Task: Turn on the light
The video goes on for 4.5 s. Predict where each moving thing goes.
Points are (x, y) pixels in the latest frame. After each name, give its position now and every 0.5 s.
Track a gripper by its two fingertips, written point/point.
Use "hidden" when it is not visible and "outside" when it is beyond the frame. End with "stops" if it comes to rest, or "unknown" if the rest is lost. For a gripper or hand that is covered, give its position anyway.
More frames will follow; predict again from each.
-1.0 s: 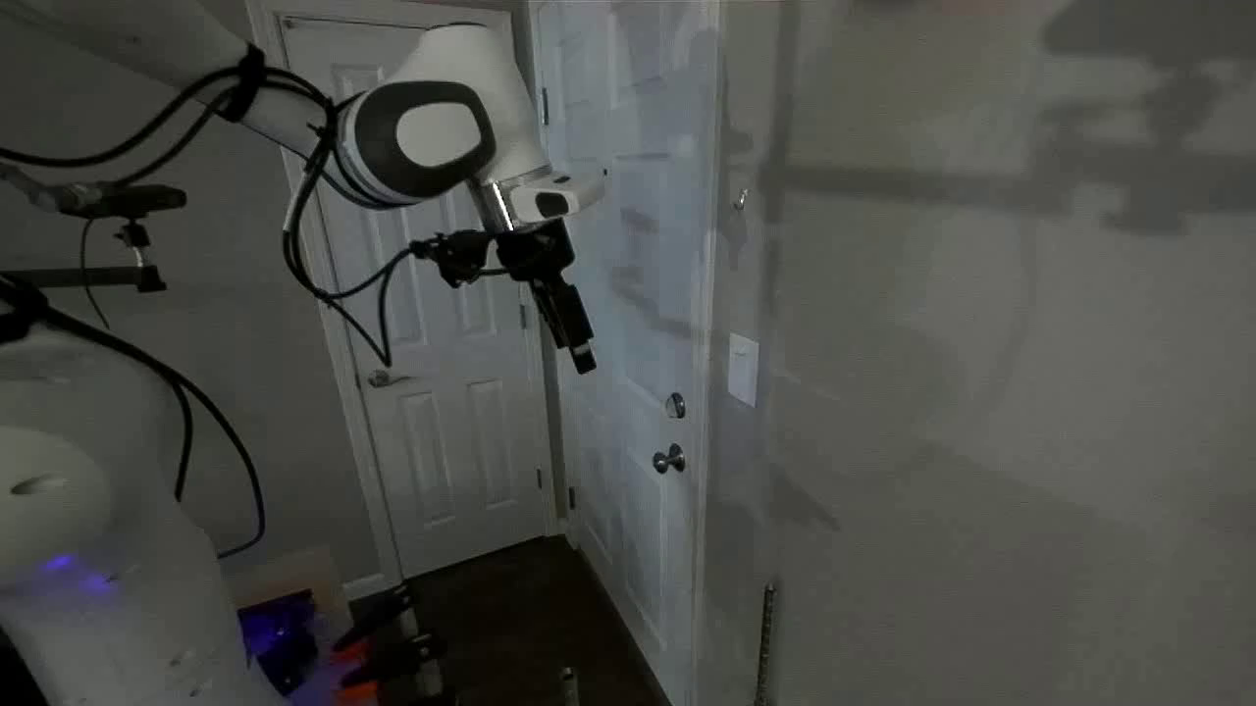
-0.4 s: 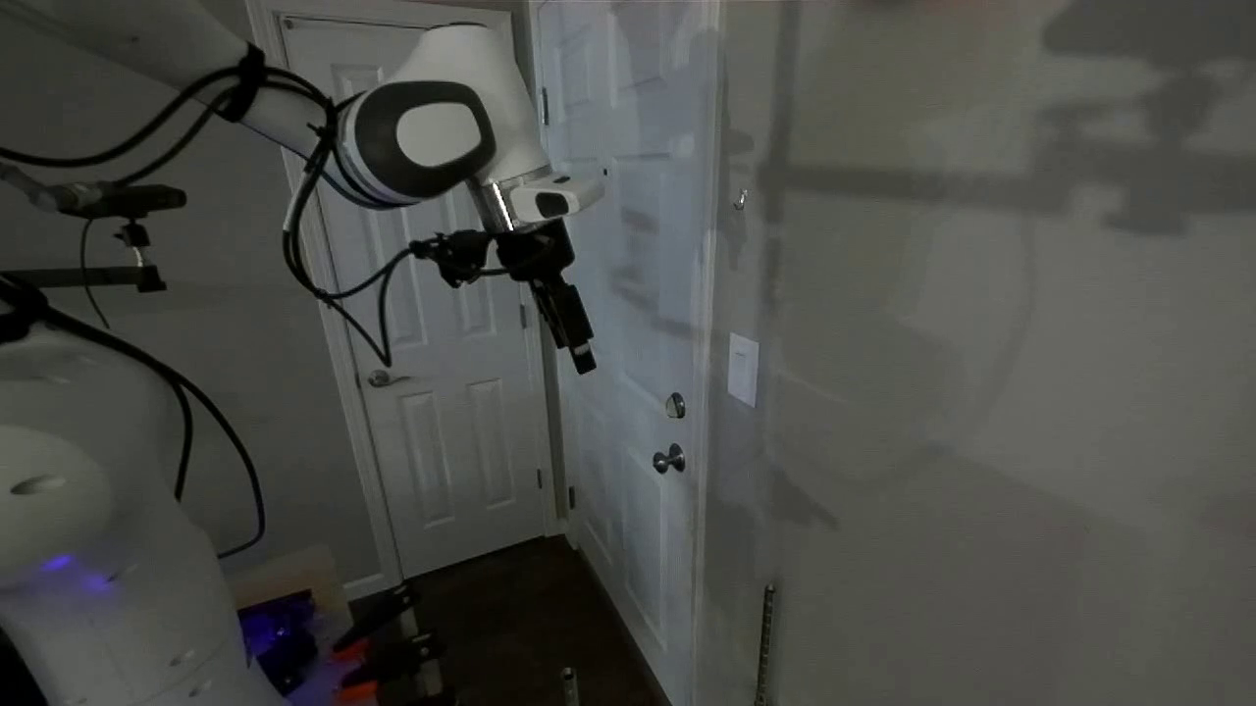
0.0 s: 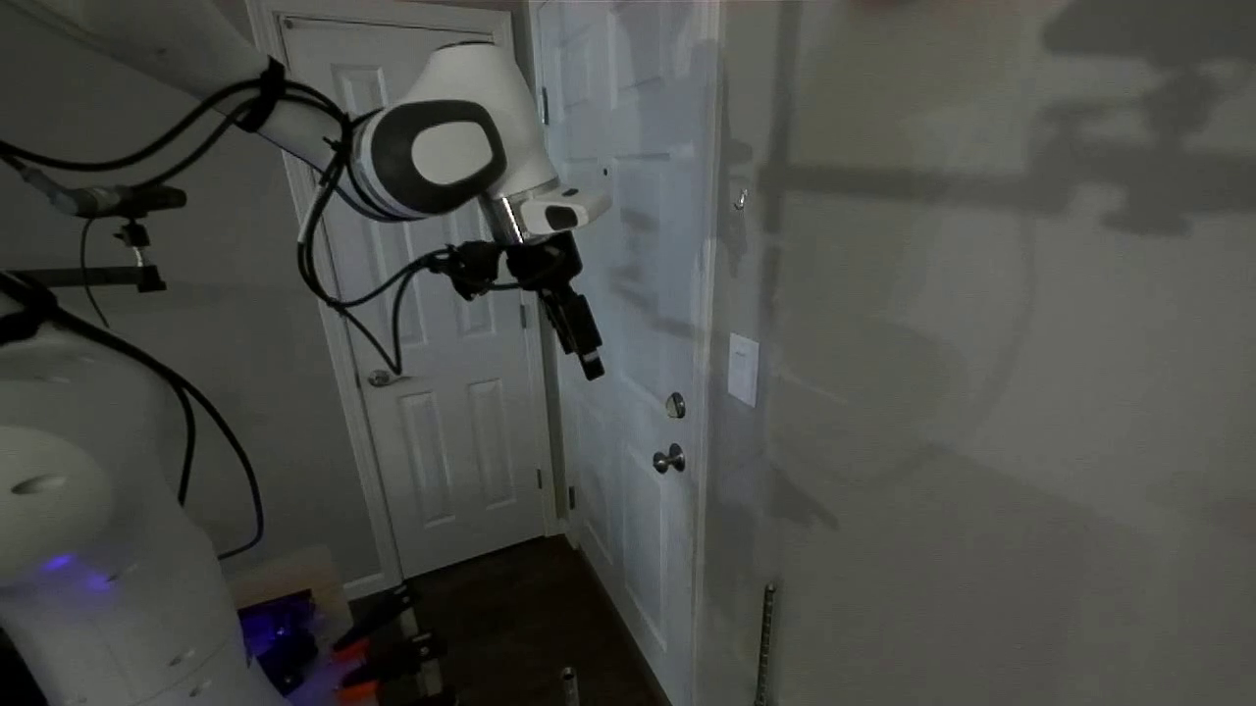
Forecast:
black robot gripper: (595, 377)/(573, 353) (637, 370)/(610, 347) (663, 363)/(640, 343) (667, 363)/(653, 350) (671, 363)/(667, 357) (692, 366)/(688, 363) (709, 361)/(706, 359) (719, 362)/(716, 360) (729, 364)/(726, 362) (738, 365)/(734, 363)

